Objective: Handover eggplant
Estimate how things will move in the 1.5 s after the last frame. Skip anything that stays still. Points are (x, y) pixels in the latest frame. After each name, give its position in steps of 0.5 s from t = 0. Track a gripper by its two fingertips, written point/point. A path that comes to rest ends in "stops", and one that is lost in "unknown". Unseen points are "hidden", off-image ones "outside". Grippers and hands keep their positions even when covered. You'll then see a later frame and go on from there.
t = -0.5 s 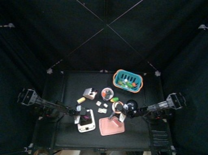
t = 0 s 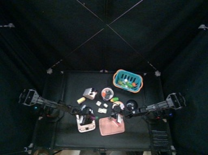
purple toy eggplant: (93, 118) (101, 113) (103, 112) (105, 112)
left gripper: (92, 119)/(92, 116) (99, 115)/(100, 112) (101, 114)/(101, 111) (103, 113)/(103, 110)
right gripper: (109, 119)/(108, 117) (107, 116)/(107, 111) (107, 116)/(106, 110) (106, 116)/(106, 109)

